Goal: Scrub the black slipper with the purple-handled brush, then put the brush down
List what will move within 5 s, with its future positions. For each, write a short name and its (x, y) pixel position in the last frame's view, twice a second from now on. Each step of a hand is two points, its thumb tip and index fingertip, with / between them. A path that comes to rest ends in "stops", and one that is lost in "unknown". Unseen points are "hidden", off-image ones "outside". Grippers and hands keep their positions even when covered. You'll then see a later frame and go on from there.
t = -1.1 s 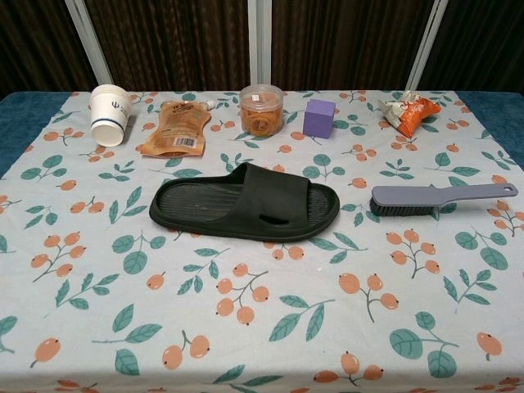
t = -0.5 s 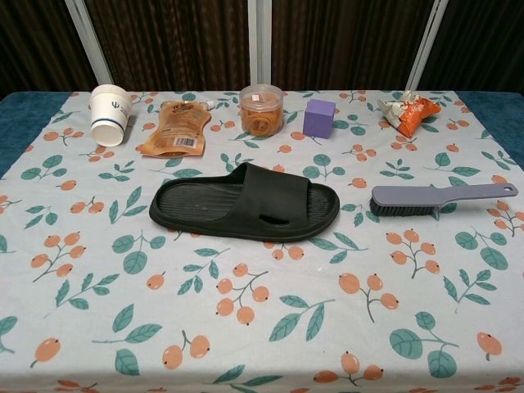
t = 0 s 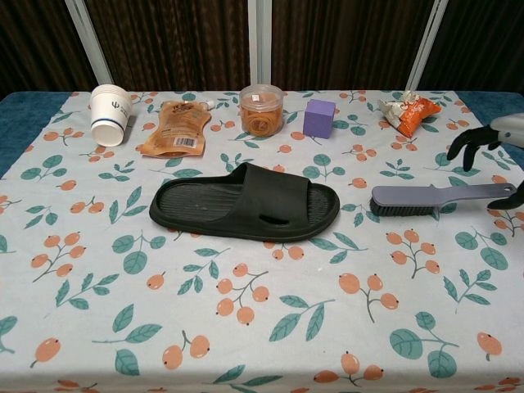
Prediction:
purple-handled brush: (438, 197) (438, 197) (438, 197) (436, 195) (431, 189) (430, 113) (396, 88) (376, 105) (354, 137) (324, 165) (317, 153)
left robot hand: outside outside outside outside outside outside (138, 184)/(195, 109) (180, 216)/(240, 152) (177, 223)/(230, 167) (184, 225)/(224, 176) (184, 225)/(224, 177)
right robot hand: (489, 206)/(449, 159) (471, 215)/(449, 186) (468, 223)/(450, 196) (461, 219)/(449, 195) (449, 195)/(445, 185) (445, 143)/(453, 134) (416, 116)/(425, 109) (397, 121)/(405, 117) (376, 145)/(383, 139) (347, 166)/(353, 160) (341, 155)/(347, 148)

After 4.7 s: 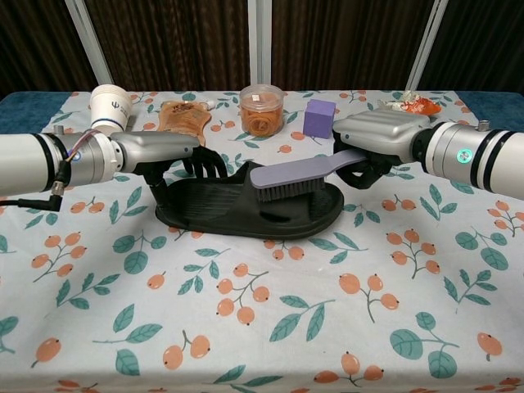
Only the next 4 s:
purple-handled brush: (314, 171) (319, 137) (316, 146) (314, 175) (313, 165) (325, 171) (369, 154) (395, 161) (401, 179)
left robot hand: (184, 225)/(224, 177) (183, 225)/(224, 177) (183, 226)/(224, 178) (184, 227)/(225, 179) (185, 226)/(228, 179) (186, 226)/(229, 179) (188, 207)/(235, 146) (127, 160)/(170, 76) outside
right robot hand: (337, 171)/(343, 165) (344, 140)/(350, 134) (339, 148)/(345, 143) (337, 178)/(343, 172) (335, 170)/(342, 164) (348, 175)/(354, 169) (390, 163)/(397, 157) (422, 174)/(419, 158) (489, 145)/(468, 120)

